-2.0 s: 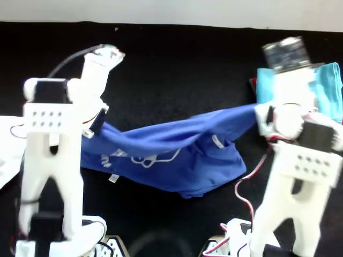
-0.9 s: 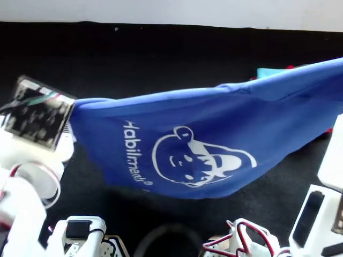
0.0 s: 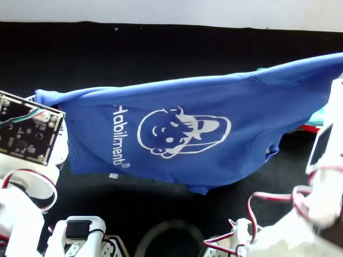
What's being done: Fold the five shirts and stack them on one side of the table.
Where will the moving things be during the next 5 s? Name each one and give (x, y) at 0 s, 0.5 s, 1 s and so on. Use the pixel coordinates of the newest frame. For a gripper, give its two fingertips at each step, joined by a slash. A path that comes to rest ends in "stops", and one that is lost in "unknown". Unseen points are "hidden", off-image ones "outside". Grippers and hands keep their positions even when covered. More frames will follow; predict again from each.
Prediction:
blue printed T-shirt: (190, 124) (174, 153) (178, 153) (171, 162) (170, 153) (176, 128) (183, 116) (181, 133) (173, 166) (180, 152) (180, 126)
left gripper: (39, 96)/(49, 102) (18, 120)/(30, 124) (24, 120)/(37, 125) (13, 127)/(25, 131) (16, 111)/(28, 115) (42, 76)/(52, 80) (57, 63)/(65, 65) (37, 93)/(47, 96) (15, 122)/(28, 126) (44, 102)/(53, 105) (75, 70)/(81, 71)
right gripper: outside outside outside outside outside (325, 77)/(332, 76) (319, 56)/(327, 56) (336, 55)/(342, 54) outside (298, 60)/(304, 60) (296, 43)/(302, 43)

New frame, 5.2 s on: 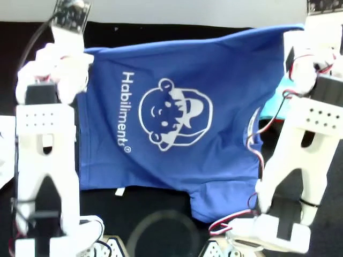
blue printed T-shirt: (180, 119) (174, 137) (174, 148) (175, 154) (175, 156) (173, 158) (173, 158) (173, 158) (173, 158) (171, 150) (171, 147)
left gripper: (81, 56)/(87, 58) (88, 83)/(94, 84) (85, 111)/(89, 112) (84, 147)/(89, 148) (80, 165)/(85, 167) (73, 171)/(78, 172) (65, 173)/(88, 177) (77, 136)/(98, 138) (87, 131)/(104, 132) (84, 119)/(99, 120) (73, 113)/(87, 113)
right gripper: (295, 32)/(301, 32) (259, 78)/(264, 79) (255, 97)/(259, 98) (252, 146)/(257, 147) (249, 185)/(254, 186) (244, 206)/(249, 207) (243, 207)/(257, 213) (245, 162)/(262, 162) (228, 150)/(243, 148) (236, 127)/(251, 126) (236, 126)/(250, 124)

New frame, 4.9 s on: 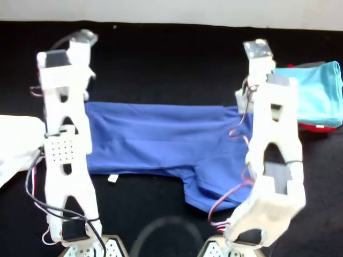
left gripper: (71, 109)/(86, 108) (80, 130)/(94, 131) (84, 160)/(95, 162) stops
right gripper: (241, 117)/(256, 116) (215, 163)/(230, 159) (200, 201)/(213, 193) (200, 196)/(213, 190) (207, 191)/(219, 186) (215, 185)/(224, 181) (207, 187)/(220, 181) (199, 196)/(213, 189) (199, 201)/(212, 193) (195, 204)/(208, 196) (198, 210)/(207, 204)

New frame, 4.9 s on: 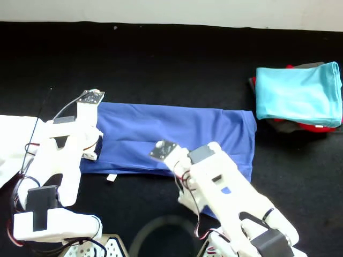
blue printed T-shirt: (170, 148) (170, 148) (169, 148) (166, 137) stops
right gripper: (196, 209)/(206, 202) (204, 214)/(207, 212) (205, 200)/(208, 198) (220, 154)/(223, 153) (223, 134)/(227, 133) (226, 114)/(230, 114) (226, 129)/(239, 128) (227, 124)/(241, 124) (219, 127)/(234, 126) (199, 140)/(212, 137) (178, 154)/(190, 148)

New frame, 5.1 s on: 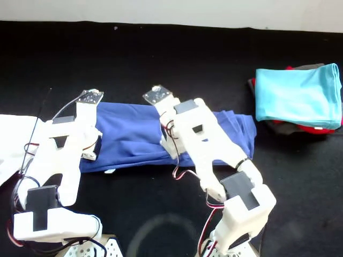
blue printed T-shirt: (165, 137) (164, 137) (163, 138) (163, 138) (163, 138) (163, 138) (146, 138) (148, 138) (152, 138) (164, 138) (184, 137)
left gripper: (81, 159)/(93, 161) (76, 153)/(88, 154) (71, 147)/(83, 148) (64, 139)/(81, 138) (59, 135)/(87, 132) (68, 137)/(97, 135) (44, 141)/(71, 134) (68, 135)/(77, 133) (74, 131)/(79, 130) (123, 123)/(127, 124) (183, 124)/(187, 127)
right gripper: (174, 156)/(185, 150) (183, 155)/(195, 150) (192, 154)/(204, 149) (194, 153)/(206, 148) (203, 141)/(216, 136) (205, 141)/(218, 136) (205, 141)/(218, 136) (207, 151)/(220, 147) (212, 151)/(226, 148) (243, 167)/(256, 168) (255, 190)/(268, 194)

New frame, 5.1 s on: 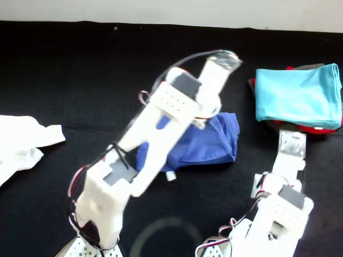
blue printed T-shirt: (186, 137) (196, 137) stops
left gripper: (191, 125)/(195, 127) (222, 137)/(225, 140) (216, 128)/(228, 139) (215, 131)/(227, 142) (215, 132)/(226, 144) (211, 122)/(223, 133) (201, 112)/(214, 122) (158, 97)/(175, 104) (114, 109)/(131, 113) (87, 117)/(104, 121) (86, 117)/(103, 120)
right gripper: (256, 193)/(269, 197) (252, 195)/(264, 199) (253, 194)/(265, 197) (253, 193)/(266, 197) (254, 193)/(266, 197) (254, 193)/(266, 197) (254, 192)/(267, 195) (257, 175)/(272, 177) (238, 148)/(254, 149) (220, 136)/(239, 137) (217, 134)/(241, 135)

